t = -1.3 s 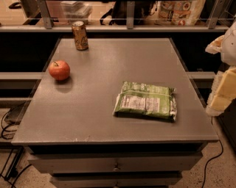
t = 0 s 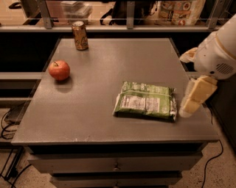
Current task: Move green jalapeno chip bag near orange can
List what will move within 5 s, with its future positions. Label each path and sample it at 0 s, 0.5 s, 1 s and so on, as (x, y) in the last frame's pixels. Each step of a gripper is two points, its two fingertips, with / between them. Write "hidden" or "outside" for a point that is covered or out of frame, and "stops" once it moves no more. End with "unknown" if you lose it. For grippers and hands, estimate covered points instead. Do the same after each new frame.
green jalapeno chip bag: (145, 101) (145, 101) (145, 101) (144, 103) (145, 100) (145, 91) (142, 75) (142, 74) (134, 70) (122, 64) (113, 59)
robot gripper with yellow fingers: (184, 115)/(180, 59) (174, 118)/(172, 68) (164, 122)/(163, 77) (156, 122)/(156, 87) (154, 111)/(155, 96) (154, 98)/(155, 85) (152, 81)/(152, 68) (151, 80)/(152, 67) (142, 76)/(143, 65) (130, 70)/(131, 60) (120, 65)/(121, 56)

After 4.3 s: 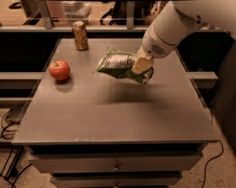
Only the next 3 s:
green jalapeno chip bag: (125, 66) (116, 61) (111, 57) (107, 53) (103, 50) (104, 45) (104, 41)
robot gripper with yellow fingers: (133, 72)/(134, 61) (123, 67)/(124, 57) (117, 63)/(118, 54) (113, 60)/(114, 51) (109, 56)/(110, 48) (108, 52)/(110, 44) (108, 47)/(109, 40)

